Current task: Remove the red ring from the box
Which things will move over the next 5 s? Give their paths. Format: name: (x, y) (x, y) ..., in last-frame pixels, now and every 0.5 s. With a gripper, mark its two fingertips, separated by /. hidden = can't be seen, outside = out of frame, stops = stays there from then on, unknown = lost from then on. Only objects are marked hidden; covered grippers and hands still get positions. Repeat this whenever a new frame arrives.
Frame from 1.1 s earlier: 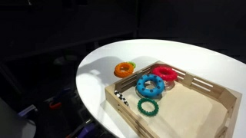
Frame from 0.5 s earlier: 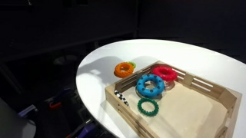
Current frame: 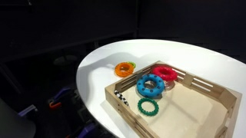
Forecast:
gripper: outside outside (149, 9)/(133, 9) (160, 31)/(146, 27) (165, 44)/(153, 38) (170, 44)/(158, 38) (183, 58)/(171, 50) (186, 75)/(174, 65) (182, 81)/(170, 71) (179, 85)/(168, 74) (172, 88)/(165, 80)

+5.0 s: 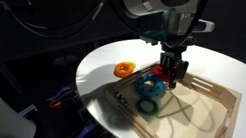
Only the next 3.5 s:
red ring: (165, 74) (170, 71) (169, 60) (159, 55) (147, 59) (139, 62) (142, 63) (144, 65)
gripper: (172, 88)/(165, 80) (176, 83)/(172, 79) (176, 67)/(172, 64) (163, 60)/(159, 58) (148, 59)/(145, 57) (143, 62)/(137, 57) (143, 59)/(135, 52) (139, 48)/(129, 42)

